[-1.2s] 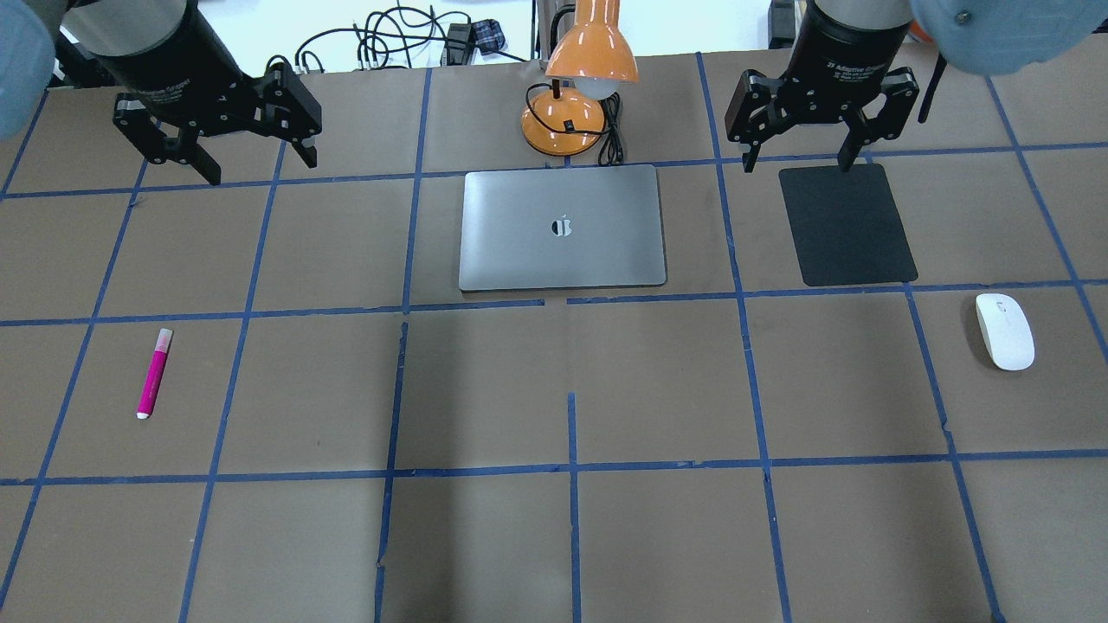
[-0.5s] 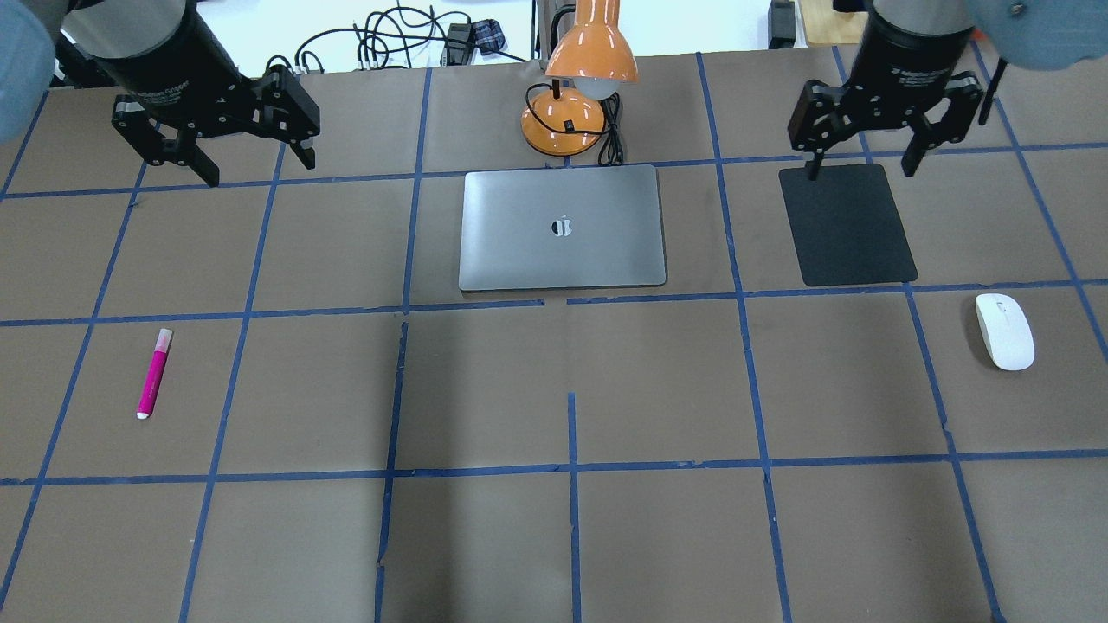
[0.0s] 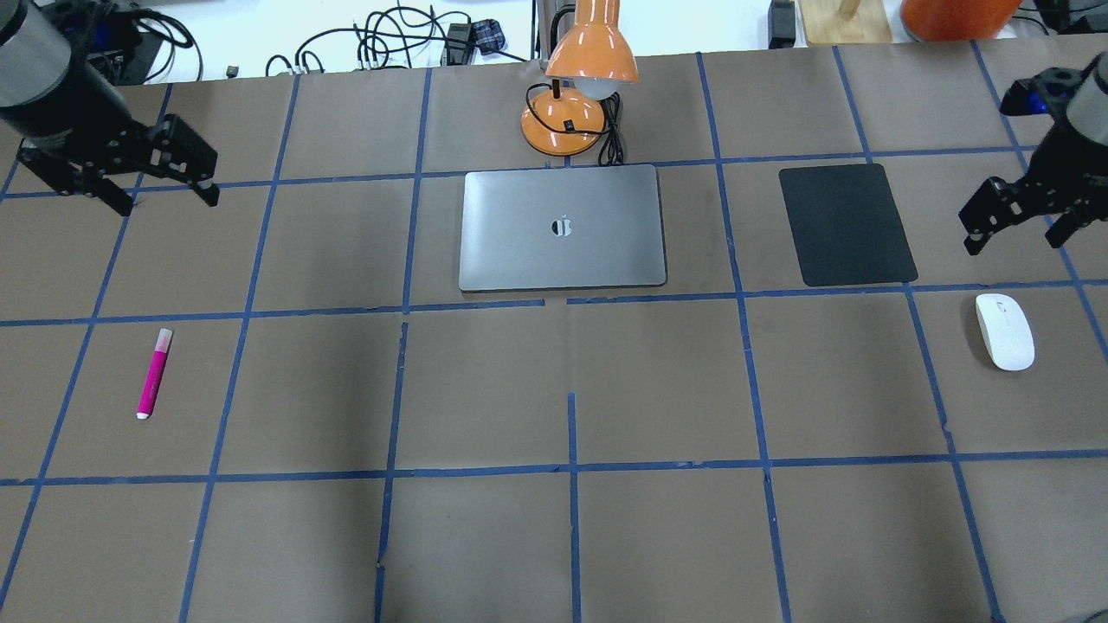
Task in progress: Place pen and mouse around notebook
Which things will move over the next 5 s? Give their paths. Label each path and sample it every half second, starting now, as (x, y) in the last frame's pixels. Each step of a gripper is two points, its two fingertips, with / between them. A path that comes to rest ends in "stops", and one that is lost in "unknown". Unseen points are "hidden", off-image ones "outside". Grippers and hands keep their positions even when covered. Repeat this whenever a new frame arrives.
pink pen: (154, 374) (154, 374) (154, 374) (154, 374) (161, 372) (189, 359) (324, 287) (425, 272) (535, 331) (575, 369) (575, 376)
white computer mouse: (1004, 331) (1004, 331) (1004, 331) (1004, 331) (1010, 324) (995, 276) (871, 234) (848, 230) stops
robot's left gripper: (135, 212)/(214, 203) (117, 301)/(180, 304) (132, 353)/(188, 357) (144, 360)/(187, 363) (162, 363)/(172, 364) (189, 353)/(199, 351) (318, 287)/(327, 280) (412, 270)/(418, 261) (519, 334)/(523, 324) (560, 373)/(562, 363) (558, 383)/(566, 345)
robot's right gripper: (972, 250)/(1049, 244) (1000, 307)/(1068, 302) (982, 323)/(1044, 317) (975, 327)/(1032, 320) (984, 328)/(1023, 323) (968, 269)/(1009, 264) (846, 230)/(884, 228) (823, 226)/(860, 225) (814, 220)/(871, 218) (808, 193)/(869, 188) (777, 172)/(846, 166)

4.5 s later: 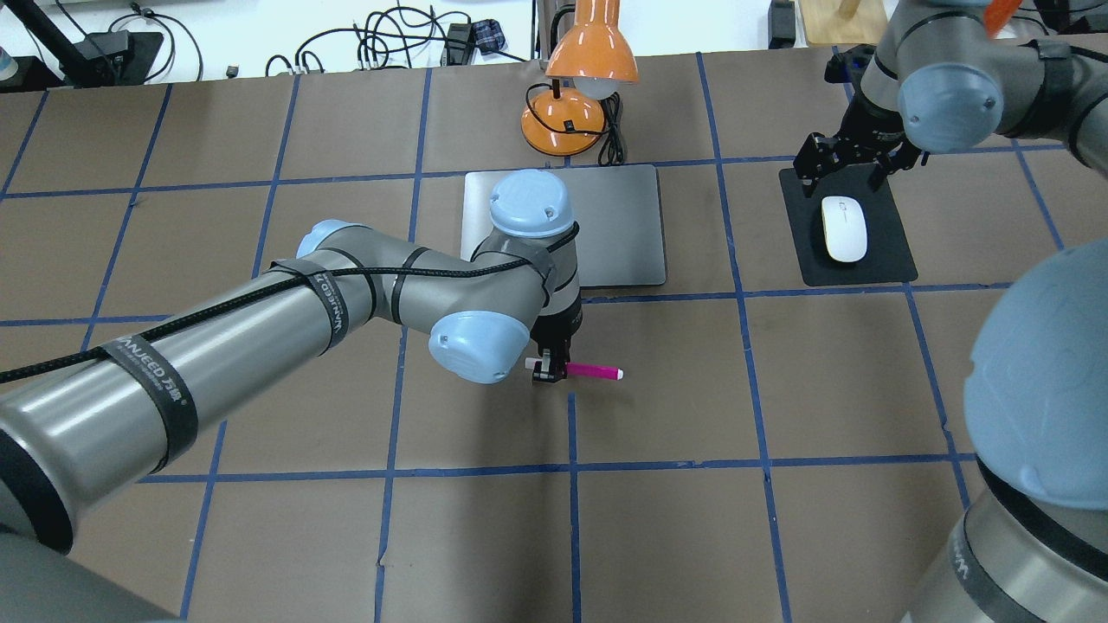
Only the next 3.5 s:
robot's left gripper: (560, 373)/(562, 363) (558, 383)/(566, 345) (513, 324)/(550, 273) (403, 251)/(479, 223) (298, 204)/(384, 192) (271, 196)/(358, 183) stops
robot's right gripper: (808, 193)/(869, 188) (777, 172)/(846, 166) (775, 160)/(859, 153) (748, 170)/(837, 166) (743, 168)/(832, 165) (749, 170)/(838, 166) stops

